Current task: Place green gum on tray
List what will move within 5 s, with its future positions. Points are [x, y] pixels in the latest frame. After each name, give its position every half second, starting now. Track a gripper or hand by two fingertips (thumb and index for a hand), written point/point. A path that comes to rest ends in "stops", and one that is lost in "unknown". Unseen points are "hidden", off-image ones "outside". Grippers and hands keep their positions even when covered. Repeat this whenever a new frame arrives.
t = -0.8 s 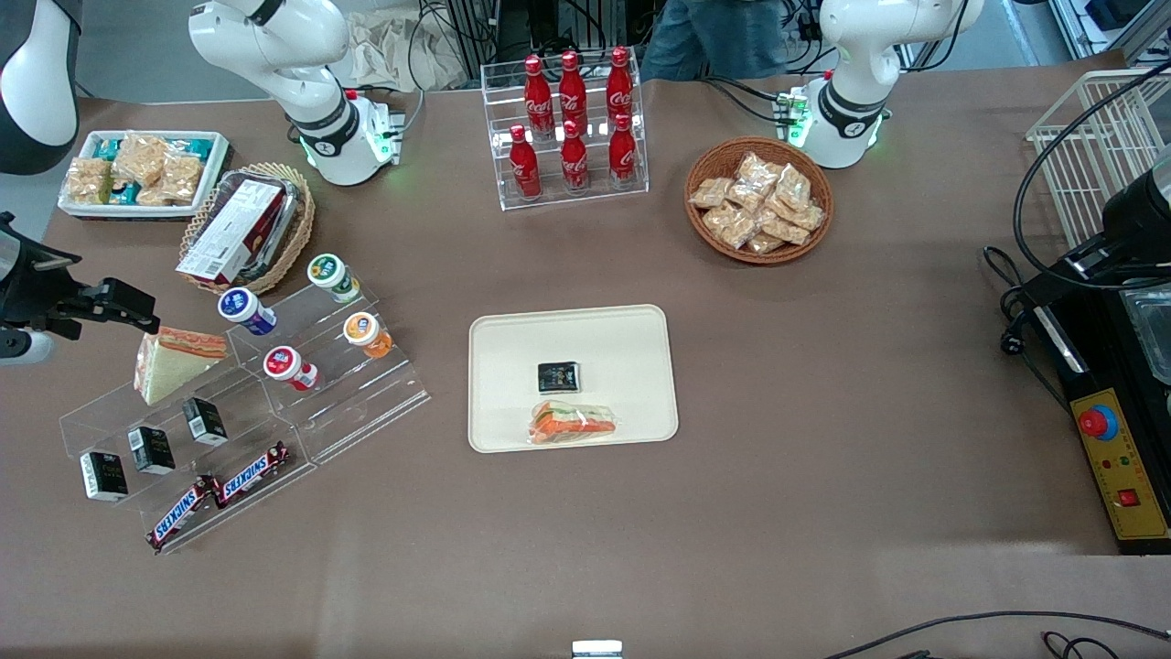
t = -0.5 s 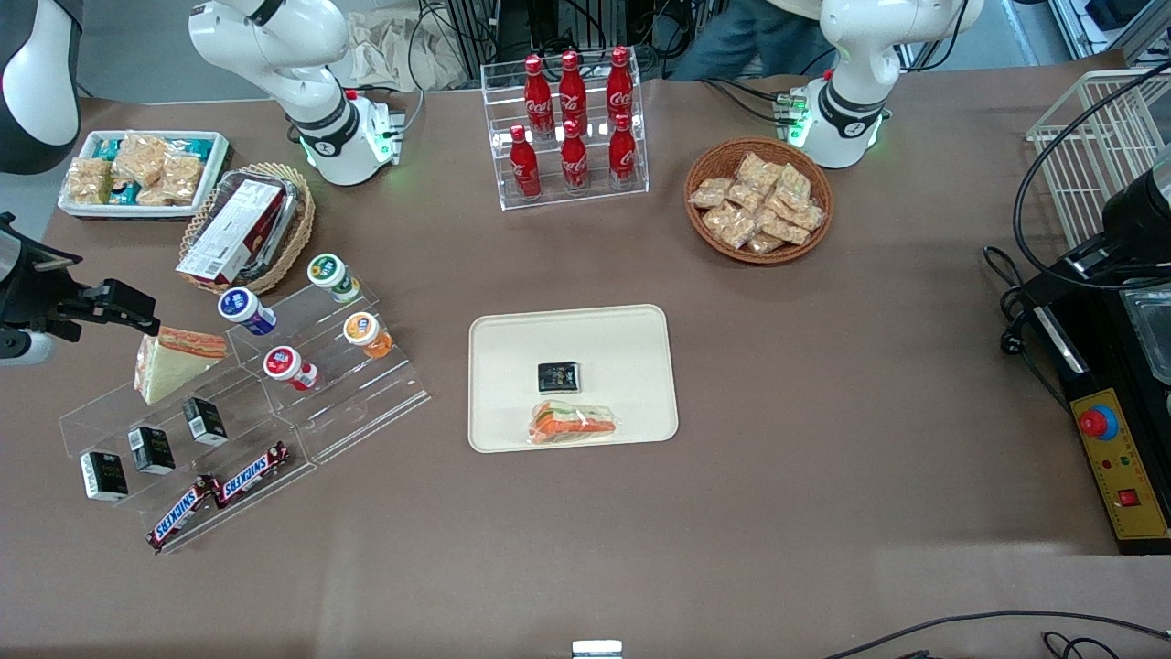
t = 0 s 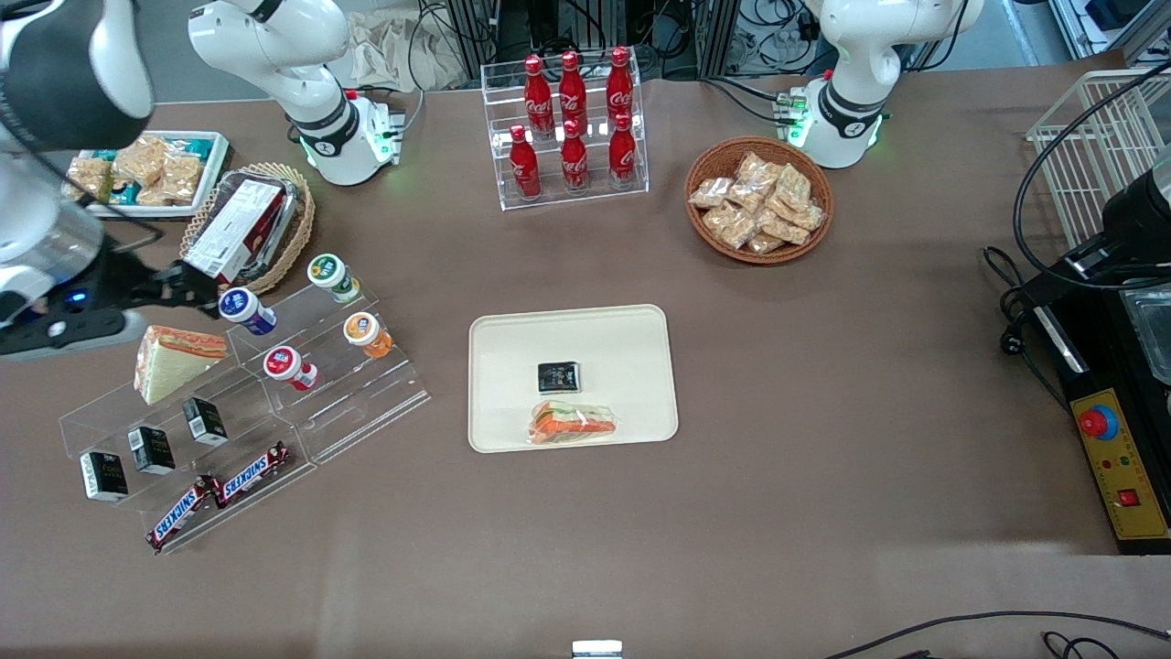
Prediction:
green gum bottle: [333, 276] [333, 276] [333, 276] [333, 276] [333, 276] [333, 276] [333, 276] [334, 276] [335, 276] [346, 272] [397, 262]
black robot gripper: [220, 306]/[216, 286] [293, 272]/[296, 252] [314, 265]/[323, 244] [332, 260]/[347, 239] [336, 263]/[354, 243] [337, 270]/[358, 250] [333, 279]/[357, 257] [334, 279]/[355, 259] [335, 278]/[353, 260] [344, 274]/[363, 255] [395, 261]/[415, 243]

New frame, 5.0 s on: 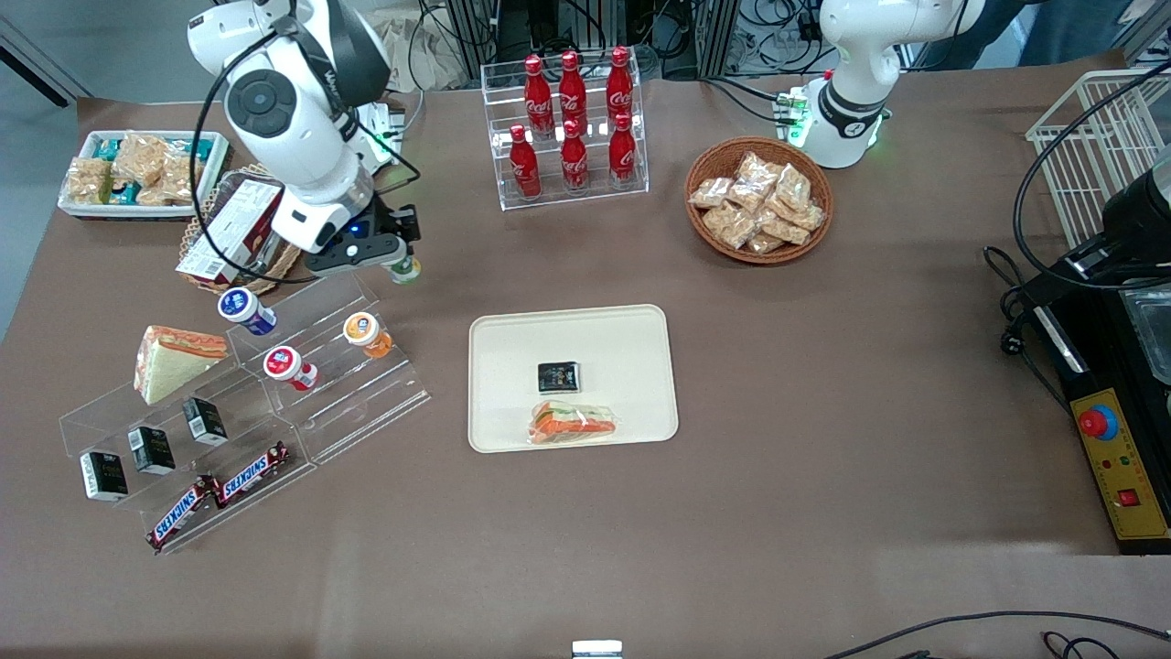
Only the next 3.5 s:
green gum bottle: [397, 262] hidden hidden hidden [496, 342] stops
black robot gripper: [393, 260]/[413, 242] [441, 290]/[460, 271] [478, 317]/[497, 298] [485, 332]/[504, 314] [492, 345]/[510, 327] [495, 351]/[516, 334] [483, 352]/[505, 337] [470, 353]/[490, 339]
human hand on the left: outside outside outside outside [553, 15]/[545, 20] [529, 35]/[522, 41] [496, 49]/[487, 58] [476, 51]/[467, 60]

